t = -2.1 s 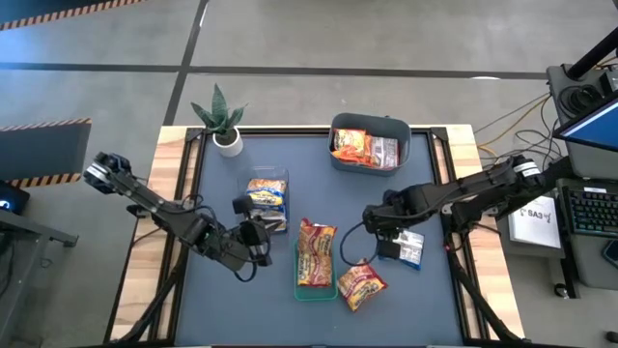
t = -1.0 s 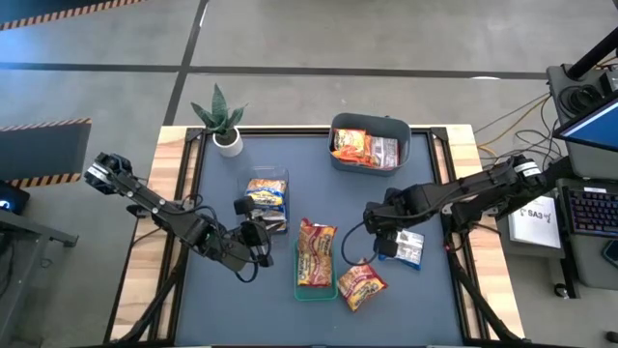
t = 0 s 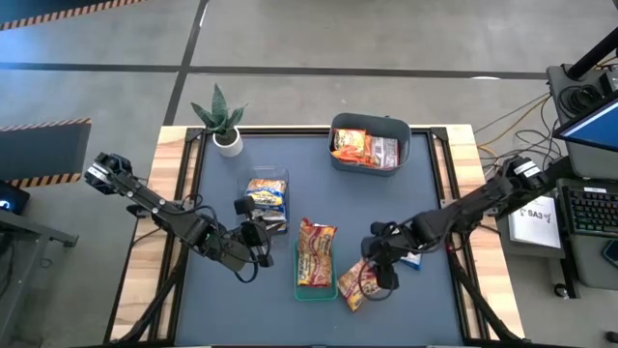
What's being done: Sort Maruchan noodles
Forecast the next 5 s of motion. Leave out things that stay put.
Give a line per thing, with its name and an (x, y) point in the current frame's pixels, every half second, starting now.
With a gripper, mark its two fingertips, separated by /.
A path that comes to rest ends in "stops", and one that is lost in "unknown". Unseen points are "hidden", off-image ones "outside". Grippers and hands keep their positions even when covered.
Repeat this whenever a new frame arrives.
red noodle packet: (361, 284) (361, 284) (360, 284) (360, 284) (359, 281) (359, 271) (360, 264) stops
robot's left gripper: (284, 221)/(284, 221) (284, 222)/(284, 222) (286, 222)/(286, 222) (286, 222)/(286, 222) (288, 224)/(288, 224) (288, 224)/(288, 224) (289, 224)/(289, 224) (289, 224)/(289, 224) (312, 239)/(312, 239) (335, 254)/(335, 254) (351, 270)/(351, 270)
robot's right gripper: (368, 272)/(367, 259) (372, 275)/(373, 265) (369, 280)/(371, 271) (367, 276)/(367, 273) (370, 272)/(370, 272) (367, 262)/(367, 262) (363, 252)/(363, 252) (363, 245)/(363, 245) (367, 244)/(367, 244) (375, 261)/(375, 261) (383, 272)/(383, 272)

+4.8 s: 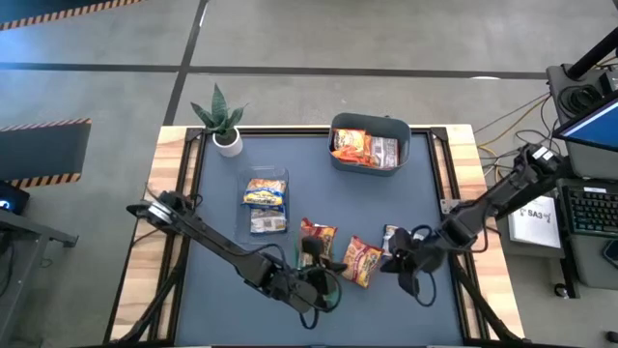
blue and white noodle packet: (403, 246) (402, 245) (403, 245) (403, 245) (403, 245) (403, 245) (402, 244) (395, 238) stops
robot's left gripper: (346, 265)/(346, 265) (353, 271)/(353, 271) (358, 275)/(358, 275) (359, 279)/(359, 279) (365, 289)/(365, 289) (367, 275)/(367, 275) (359, 269)/(359, 269) (357, 270)/(357, 270) (357, 270)/(357, 270) (349, 269)/(349, 269) (346, 269)/(346, 269)
robot's right gripper: (381, 271)/(381, 271) (388, 276)/(388, 276) (387, 278)/(387, 278) (387, 284)/(387, 284) (389, 289)/(390, 282) (387, 282)/(393, 271) (380, 274)/(388, 264) (372, 266)/(379, 257) (367, 267)/(374, 257) (373, 264)/(381, 254) (369, 271)/(377, 260)

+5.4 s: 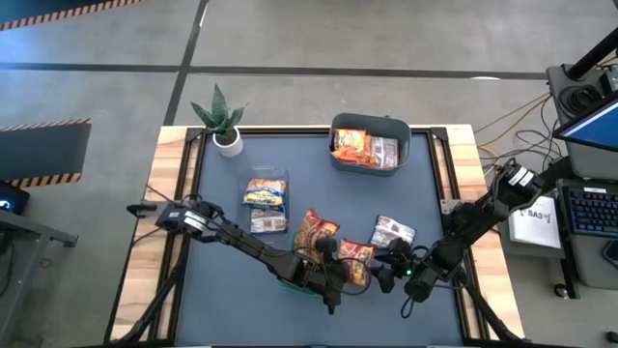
robot's left gripper: (344, 268)/(344, 268) (344, 268)/(344, 268) (344, 268)/(344, 268) (345, 269)/(345, 269) (346, 269)/(346, 269) (346, 269)/(346, 269) (349, 270)/(349, 270) (355, 276)/(355, 276) (343, 279)/(343, 279) (314, 276)/(314, 276) (307, 269)/(307, 269)

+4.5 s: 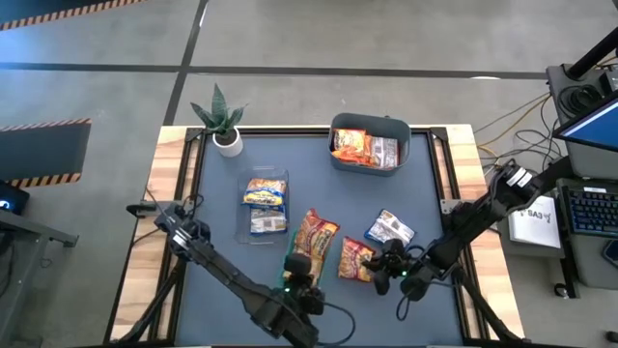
red noodle packet: (356, 260) (357, 255) (348, 246) (325, 249) (306, 255) (302, 263) stops
robot's left gripper: (314, 276)/(314, 276) (307, 269)/(307, 269) (308, 265)/(308, 265) (291, 237)/(291, 237) (291, 237)/(291, 237) (291, 238)/(291, 238) (291, 238)/(291, 238) (291, 238)/(291, 238) (291, 238)/(291, 238) (293, 244)/(293, 244) (304, 251)/(304, 251)
robot's right gripper: (363, 263)/(364, 262) (366, 259)/(366, 258) (357, 250)/(357, 249) (330, 249)/(331, 248) (313, 257)/(313, 256) (308, 260)/(309, 259) (308, 263)/(308, 261) (307, 264)/(308, 263) (306, 266)/(308, 262) (310, 264)/(314, 255) (336, 245)/(337, 241)

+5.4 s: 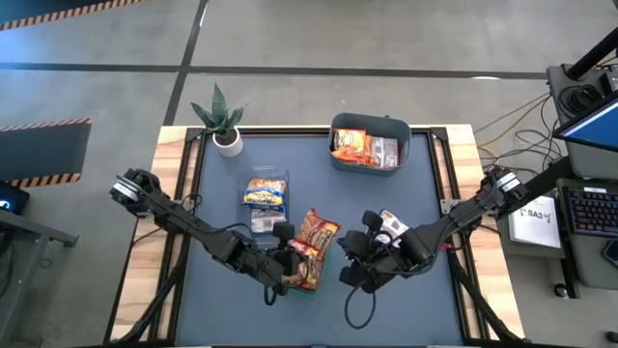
robot's left gripper: (308, 256)/(308, 256) (313, 257)/(313, 257) (318, 263)/(318, 263) (313, 267)/(313, 267) (312, 260)/(312, 260) (310, 271)/(310, 271) (299, 266)/(299, 266) (293, 252)/(293, 252) stops
robot's right gripper: (338, 240)/(338, 240) (338, 240)/(338, 240) (342, 202)/(342, 202) (351, 186)/(351, 186) (343, 200)/(343, 200) (370, 216)/(370, 216) (382, 230)/(382, 230) (386, 243)/(391, 236) (377, 250)/(384, 239) (383, 243)/(386, 237) (381, 238)/(381, 238)

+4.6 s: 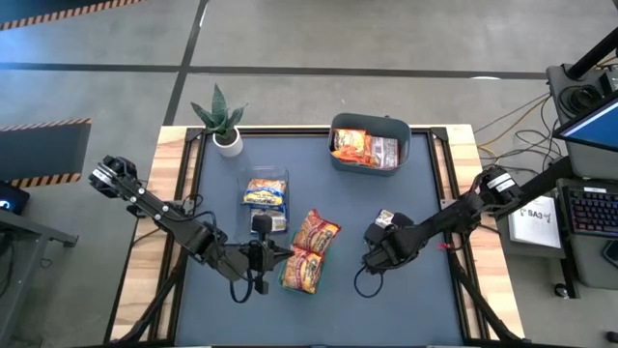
blue and white noodle packet: (389, 235) (389, 235) (389, 235) (389, 235) (389, 235) (387, 235) (386, 235) (384, 238) (371, 253) stops
robot's left gripper: (294, 252)/(294, 252) (296, 253)/(296, 253) (297, 253)/(297, 253) (297, 253)/(297, 253) (297, 253)/(297, 253) (297, 253)/(297, 253) (297, 253)/(297, 253) (297, 253)/(297, 253) (298, 254)/(298, 254) (333, 265)/(333, 265) (365, 268)/(365, 268)

